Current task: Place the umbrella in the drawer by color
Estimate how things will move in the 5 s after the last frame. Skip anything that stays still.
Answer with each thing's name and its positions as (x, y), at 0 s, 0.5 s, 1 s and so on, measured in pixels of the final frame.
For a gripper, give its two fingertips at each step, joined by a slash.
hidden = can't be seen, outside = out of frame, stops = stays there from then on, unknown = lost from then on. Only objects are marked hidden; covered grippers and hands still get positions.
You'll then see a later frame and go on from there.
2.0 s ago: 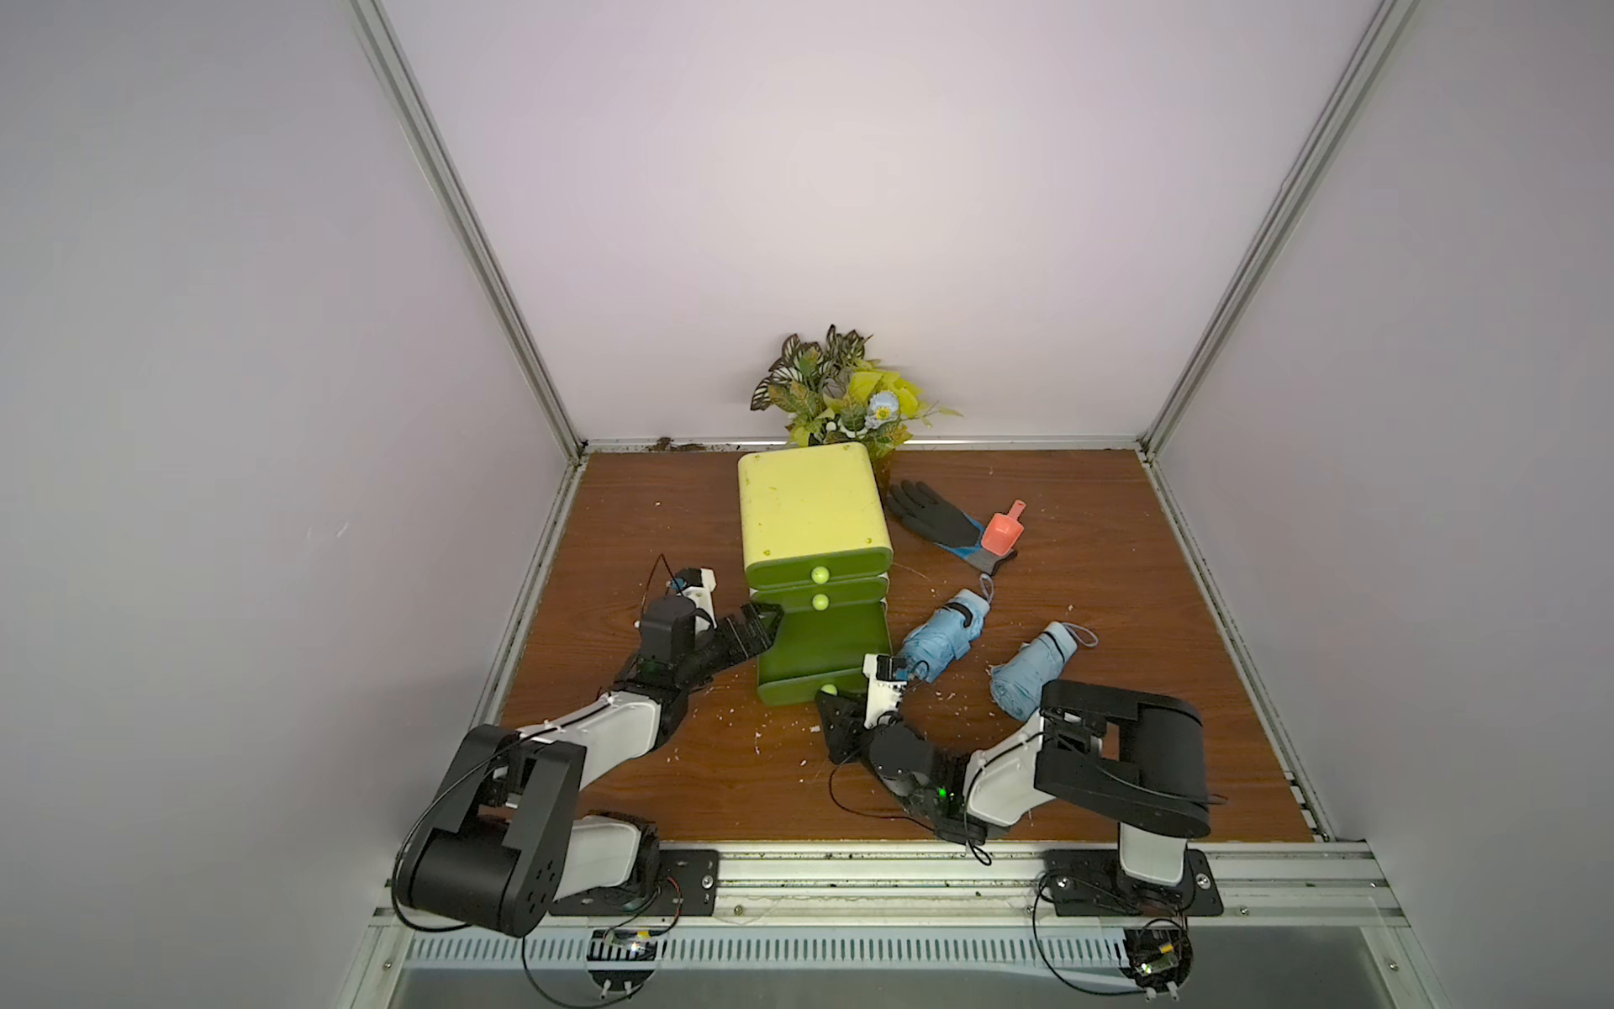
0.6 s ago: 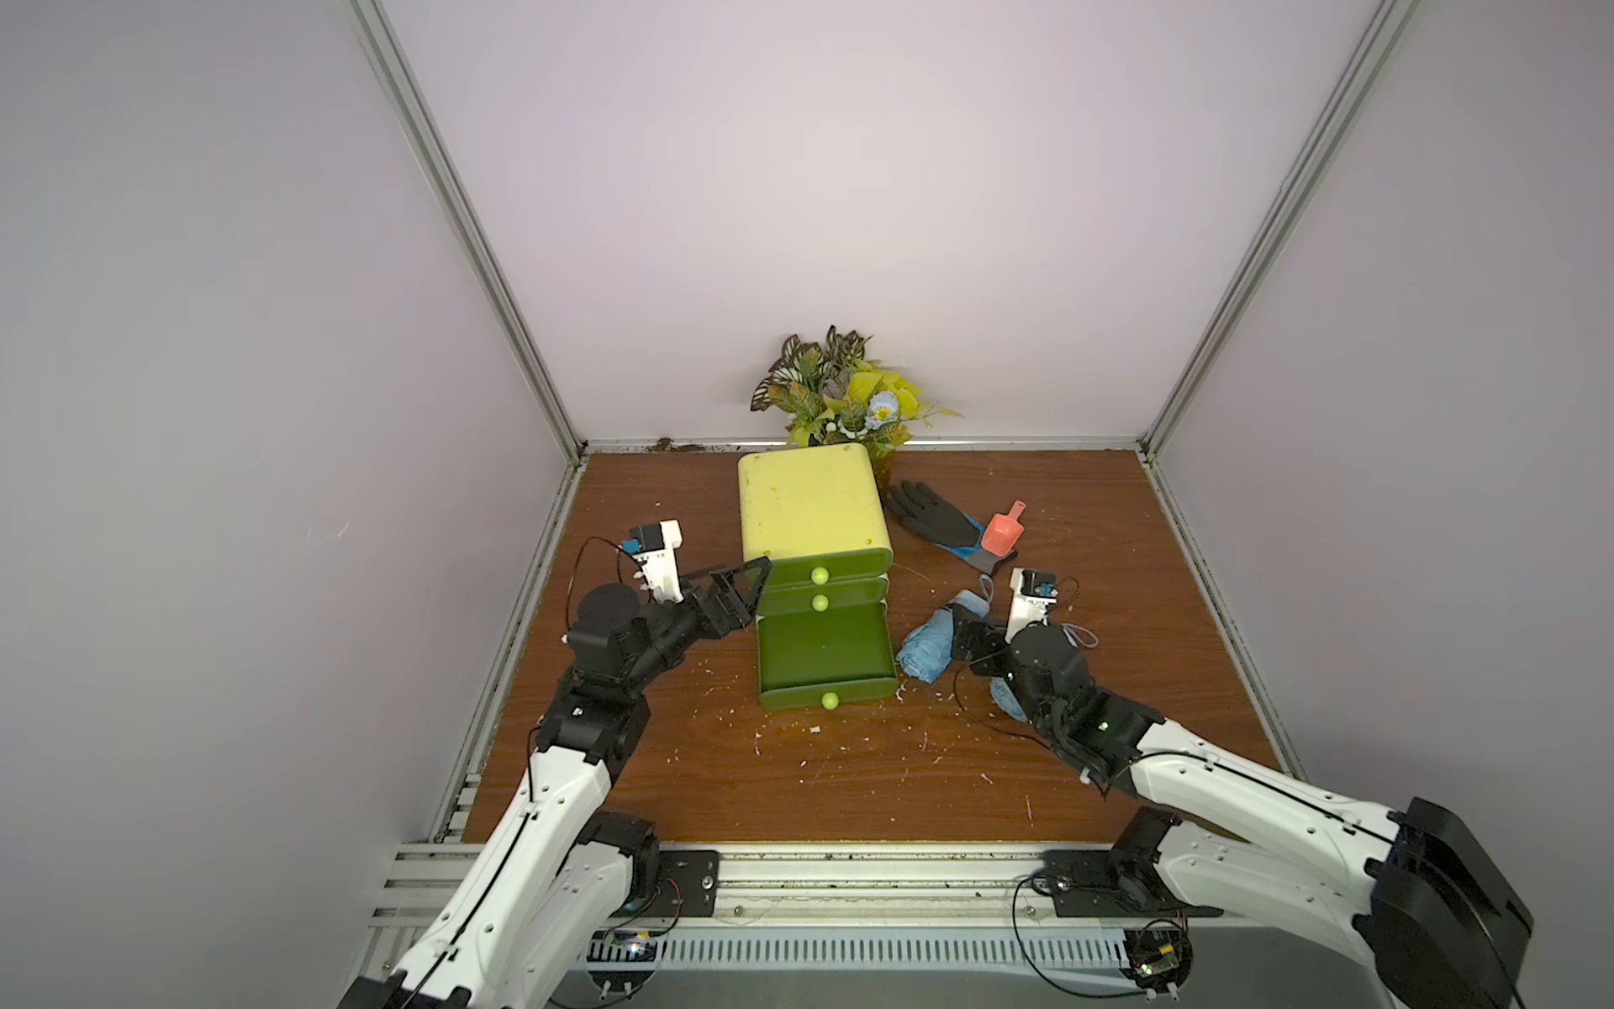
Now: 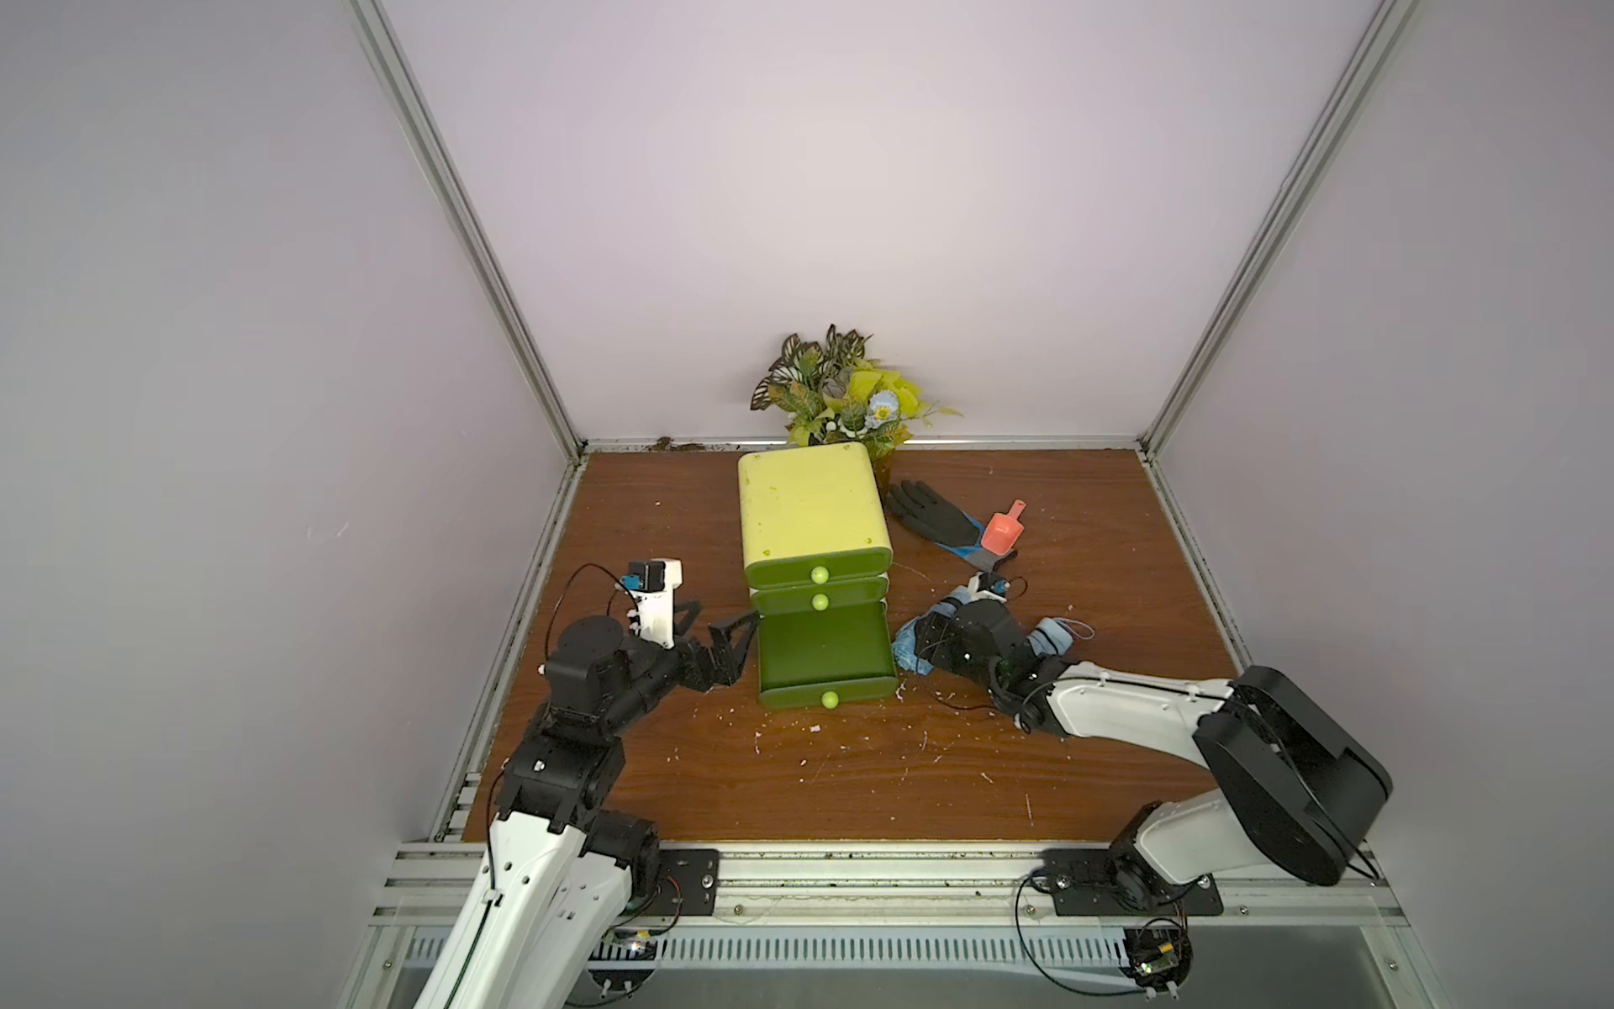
light blue folded umbrella: (938, 628) (936, 618) (1014, 628) (1011, 580) (895, 618) (883, 643) (879, 665) (878, 684) stops
left gripper: (701, 605)/(757, 613) (704, 605)/(762, 618) (704, 605)/(762, 618) (699, 597)/(757, 607) (699, 558)/(759, 565) (771, 571)/(818, 585) (818, 599)/(858, 618) (832, 641)/(870, 661) (843, 655)/(878, 682) (853, 664)/(887, 693) (868, 678)/(897, 718)
right gripper: (918, 623)/(953, 631) (910, 613)/(948, 623) (986, 628)/(1021, 641) (995, 602)/(1031, 610) (913, 650)/(939, 632) (905, 647)/(927, 635) (900, 650)/(921, 644) (895, 663)/(915, 661) stops

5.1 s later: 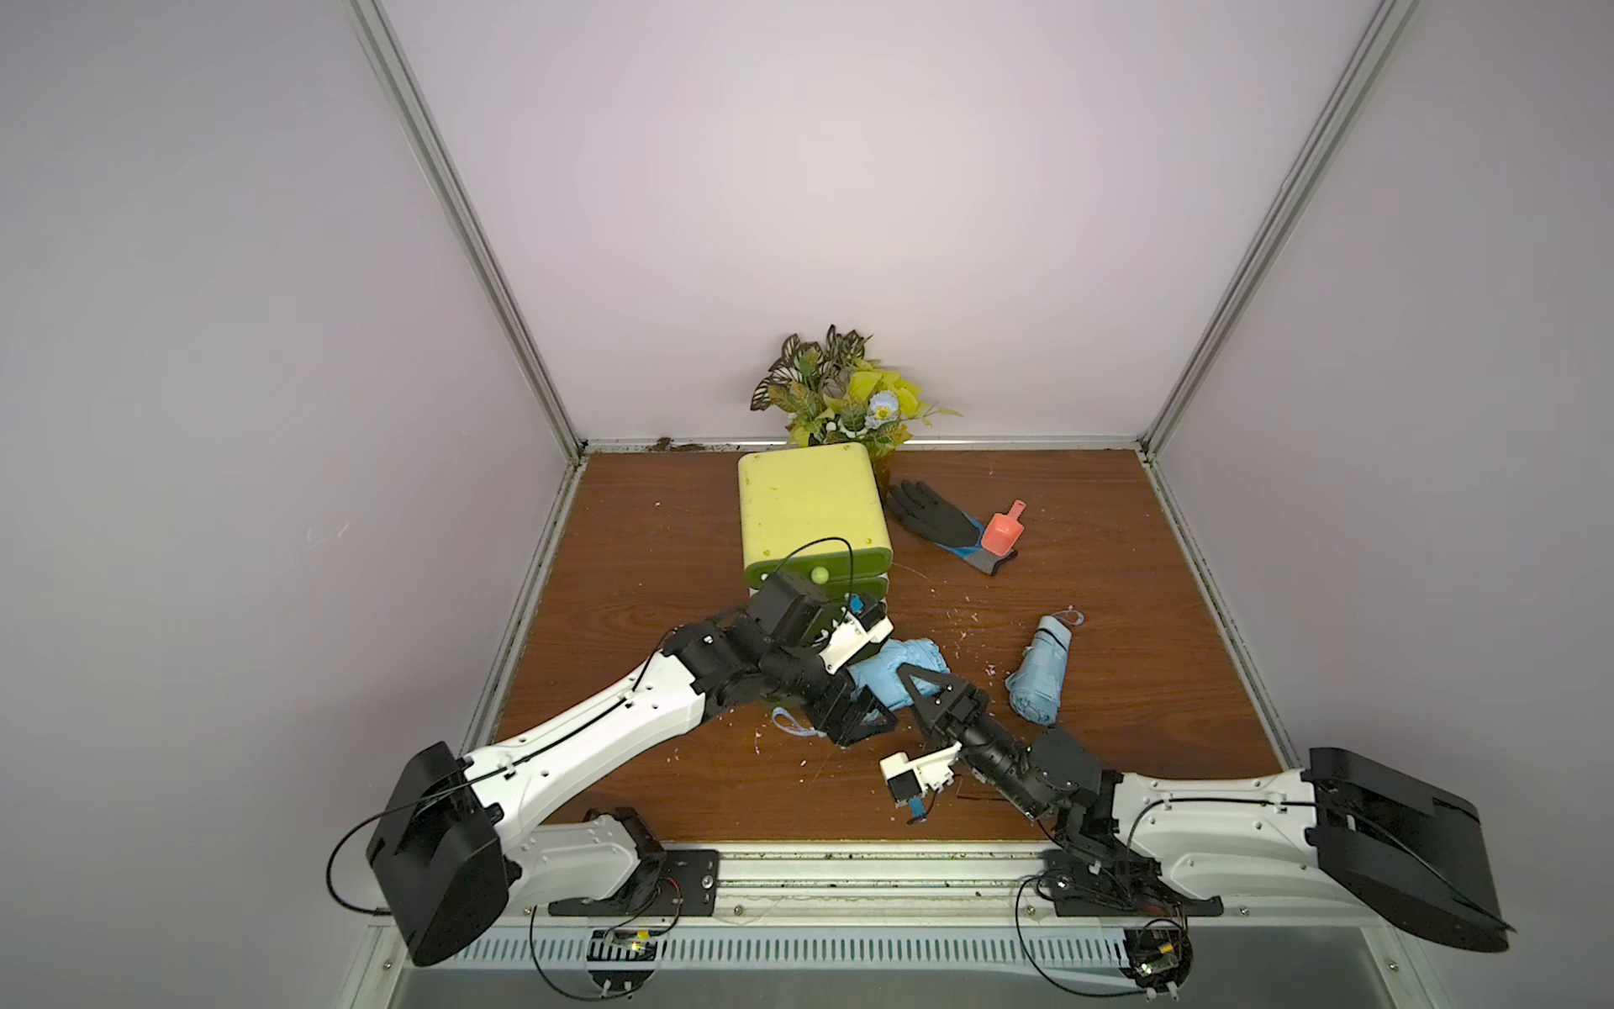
light blue folded umbrella: (883, 684) (888, 686) (850, 600) (845, 606) (841, 622) stops
left gripper: (870, 681)/(898, 724) (873, 676)/(893, 719) (835, 598)/(860, 633) (826, 603)/(853, 635) (824, 612)/(846, 644) (828, 619)/(845, 652) (833, 612)/(855, 641) (830, 621)/(855, 615) (842, 630)/(861, 647) stops
right gripper: (898, 666)/(915, 663) (903, 668)/(920, 663) (888, 701)/(905, 666) (920, 696)/(968, 652) (933, 692)/(997, 646) (935, 690)/(1002, 644) (934, 675)/(1000, 628) (938, 636)/(1011, 598) (942, 630)/(1015, 596) stops

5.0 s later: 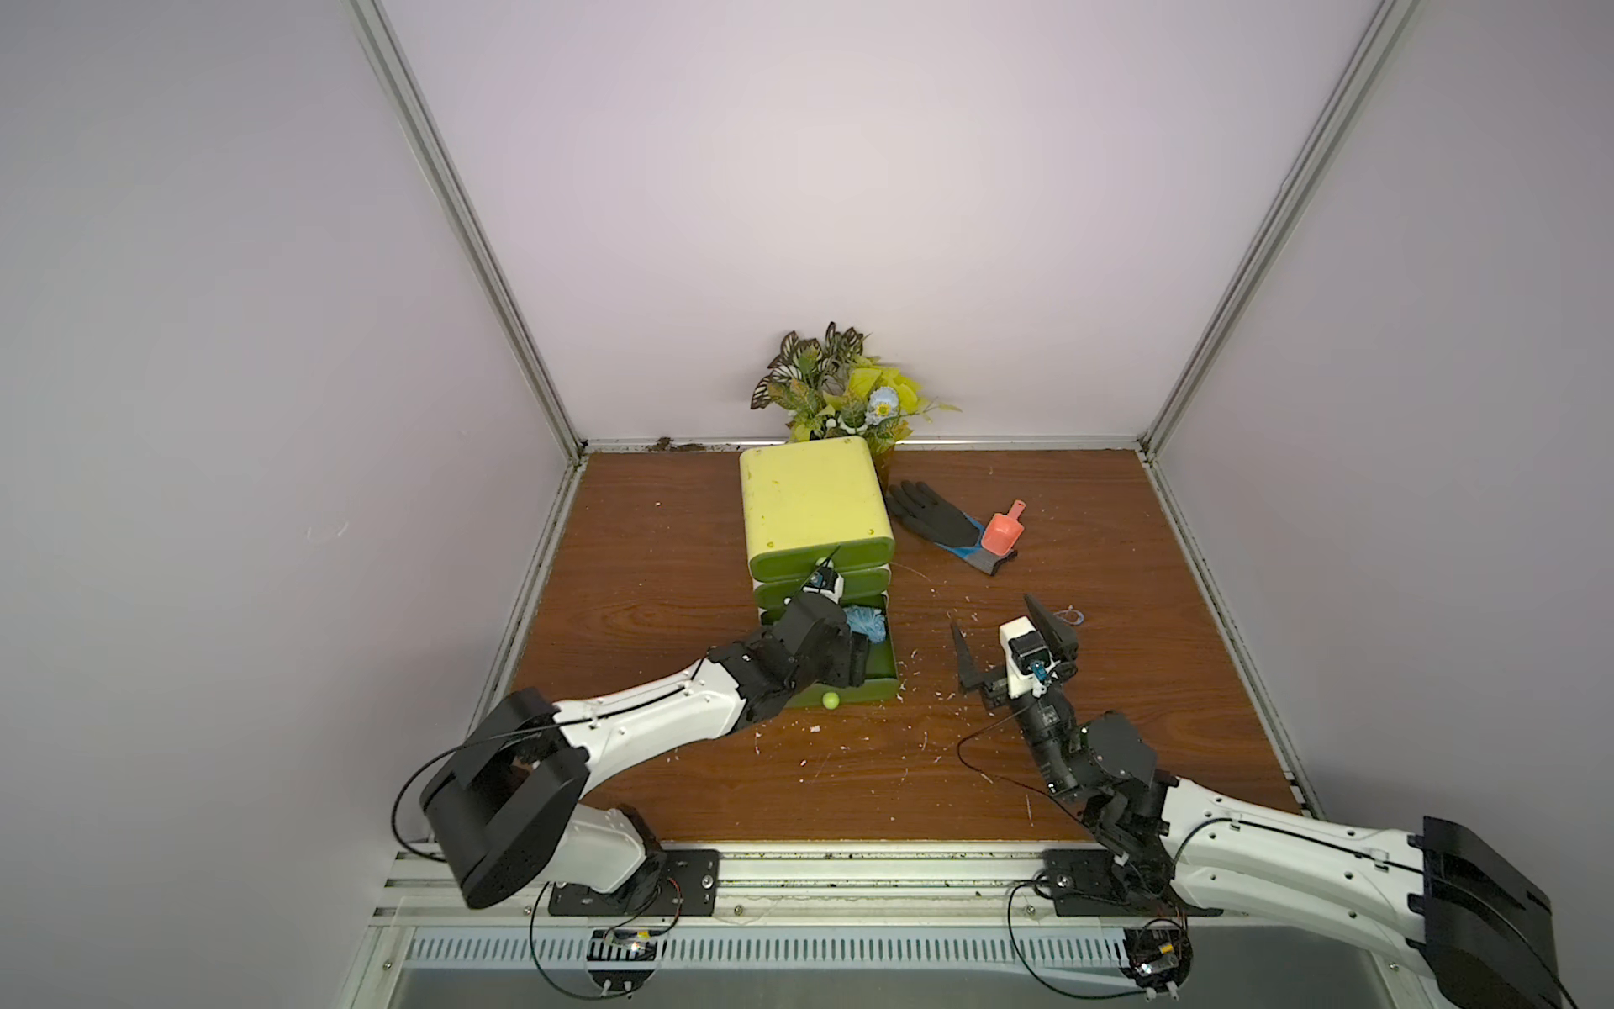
light blue folded umbrella: (1039, 671) (1039, 671) (1041, 672) (1039, 675) (1017, 609) (935, 613) (868, 663) (855, 676) (857, 686) stops
left gripper: (850, 626)/(870, 643) (810, 618)/(852, 613) (741, 597)/(812, 618) (723, 600)/(799, 618) (723, 604)/(797, 622) (766, 599)/(823, 605) (810, 626)/(855, 643) (827, 658)/(863, 689) (837, 676)/(868, 714) stops
right gripper: (951, 621)/(1024, 595) (991, 633)/(1052, 623) (1007, 664)/(1060, 664) (1017, 678)/(1057, 678) (999, 631)/(1038, 631) (949, 634)/(961, 610) (878, 643)/(895, 633) (855, 653)/(873, 648) stops

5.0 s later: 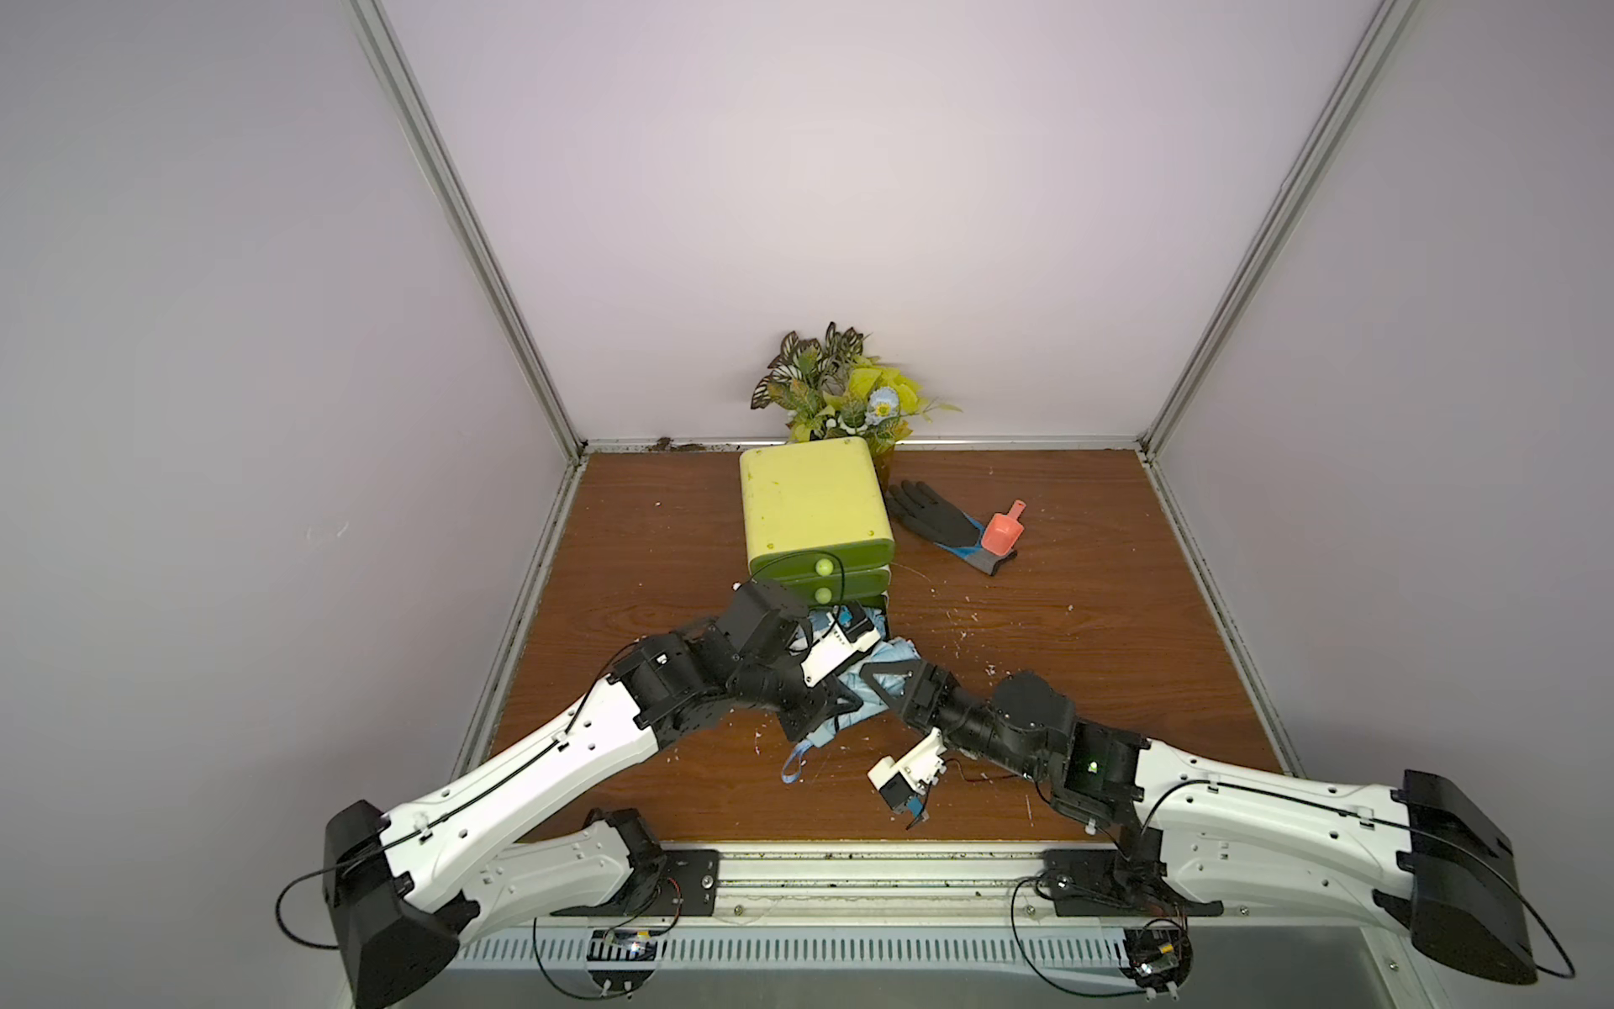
light blue folded umbrella: (860, 689) (856, 651) (863, 633) (853, 661) (842, 674) stops
left gripper: (840, 681)/(863, 706) (831, 647)/(852, 674) (832, 628)/(850, 658) (831, 649)/(844, 682) (832, 659)/(842, 692) (835, 654)/(846, 687) (835, 648)/(847, 684) (808, 632)/(829, 633) (785, 576)/(810, 565) (768, 485)/(788, 483) (763, 477)/(781, 477)
right gripper: (857, 666)/(875, 661) (917, 686)/(936, 646) (996, 701)/(1069, 623) (948, 723)/(1004, 640) (938, 754)/(981, 665) (941, 762)/(982, 672) (941, 762)/(984, 674) (910, 708)/(958, 681) (866, 706)/(909, 699) (838, 729)/(875, 718) (830, 719)/(860, 711)

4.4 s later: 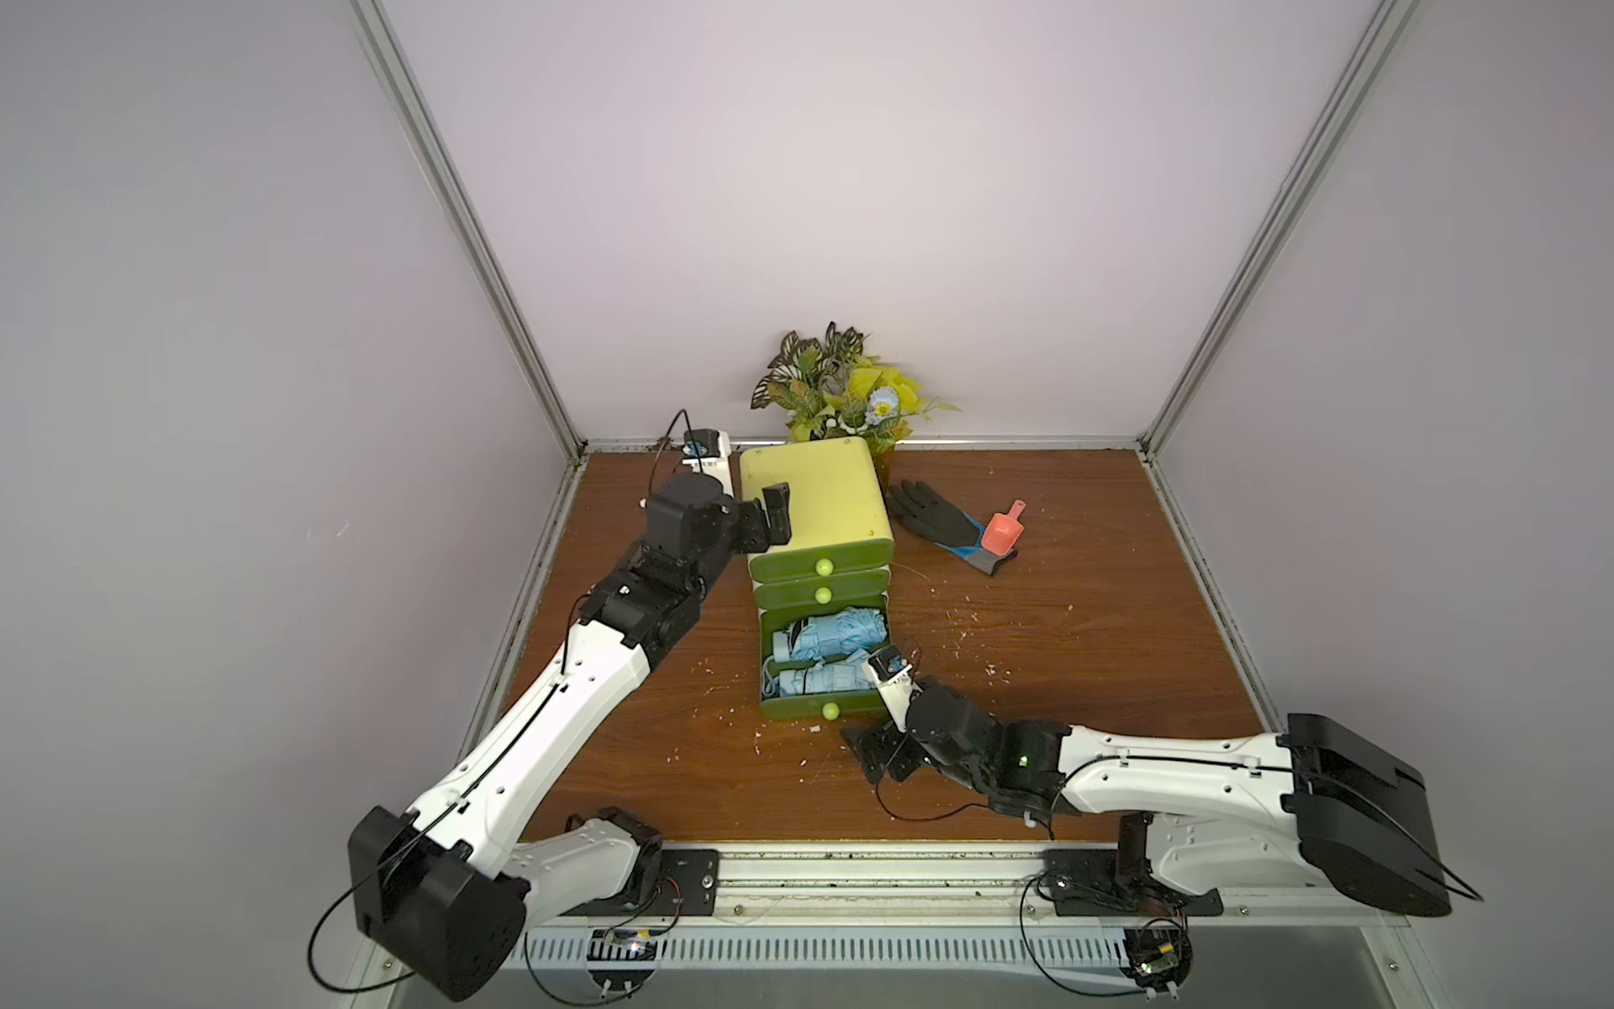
light blue folded umbrella: (835, 676) (835, 675) (835, 674) (834, 668) (832, 660) (826, 625) hidden hidden hidden hidden hidden
green drawer with round knob: (827, 666) (827, 666) (827, 666) (827, 661) (827, 652) (824, 619) (819, 594) stops
left gripper: (769, 487)/(789, 484) (764, 478)/(782, 478) (759, 470)/(775, 472) (757, 467)/(773, 469) (757, 467)/(774, 469) (760, 470)/(776, 473) (768, 479)/(786, 482) (769, 480)/(787, 481) (757, 475)/(773, 473) (744, 472)/(760, 467) (736, 467)/(752, 462)
right gripper: (840, 732)/(878, 719) (831, 721)/(863, 713) (823, 711)/(848, 706) (821, 702)/(843, 700) (824, 695)/(844, 695) (813, 653)/(835, 653) (801, 626)/(830, 626) (818, 618)/(857, 616) (896, 610)/(958, 610) (990, 611)/(1070, 613) (1054, 612)/(1133, 618)

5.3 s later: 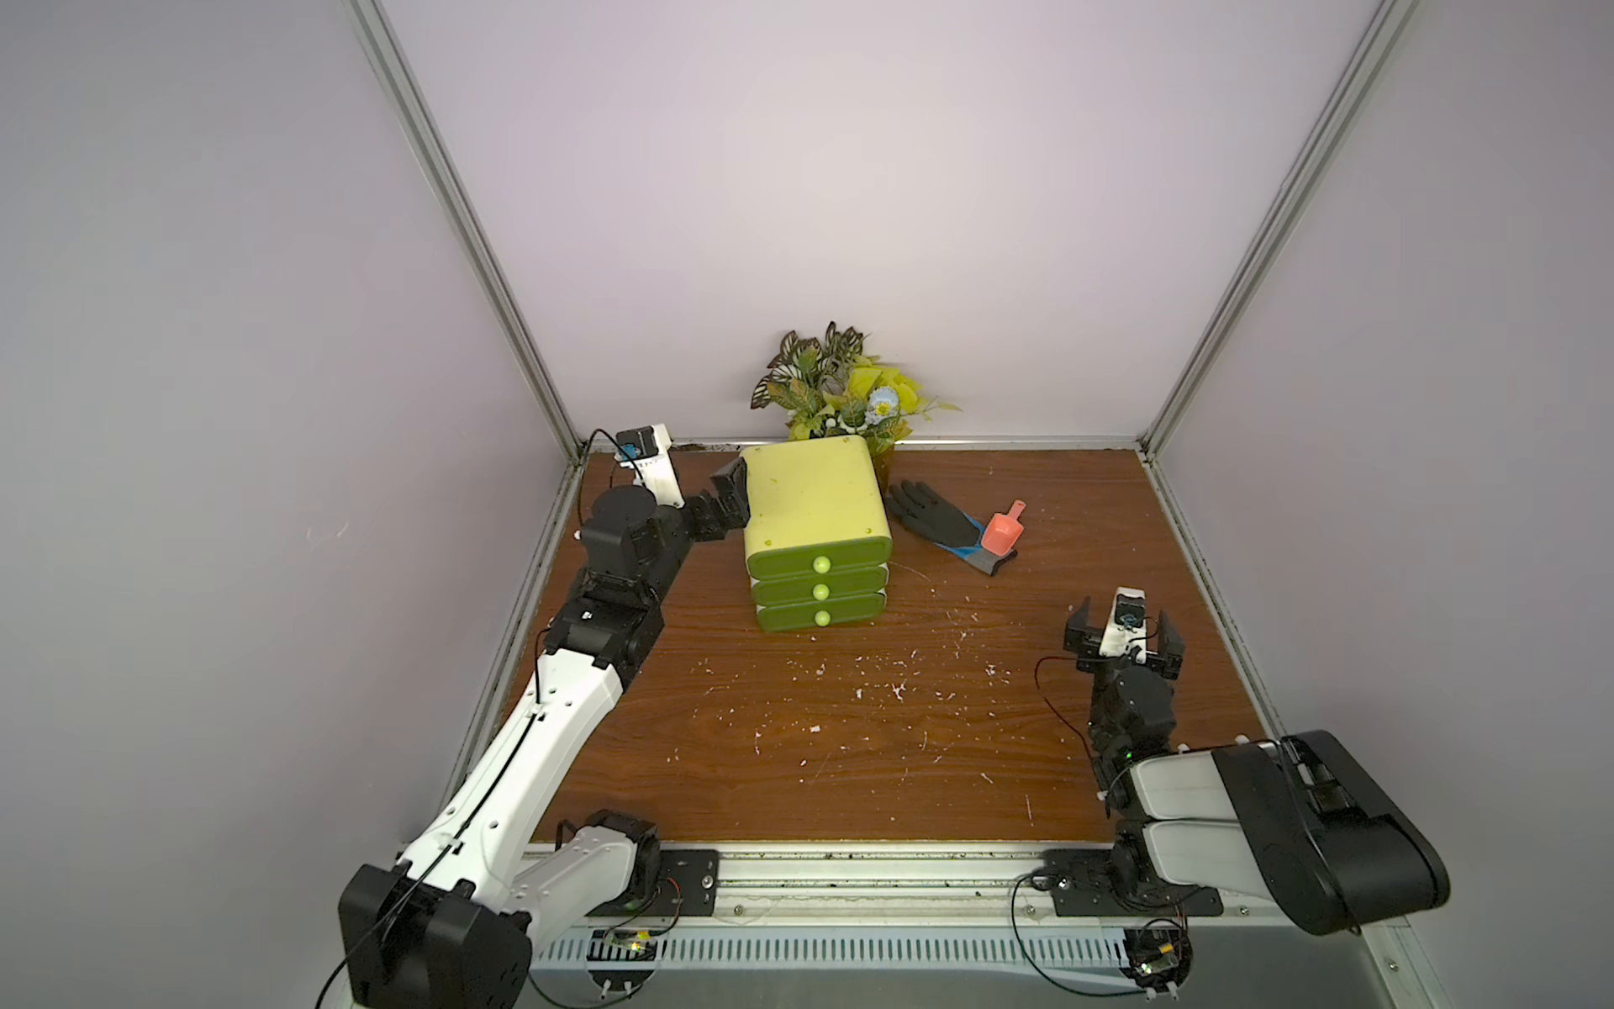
left gripper: (729, 464)/(744, 459) (731, 464)/(746, 459) (664, 493)/(719, 485) (602, 532)/(690, 523) (599, 555)/(678, 550) (625, 558)/(699, 559) (660, 571)/(733, 577) (650, 588)/(727, 591) (635, 596)/(715, 595) (623, 584)/(699, 581) (615, 578)/(689, 573)
right gripper: (1084, 600)/(1165, 613) (1062, 590)/(1142, 600) (1056, 585)/(1141, 594) stops

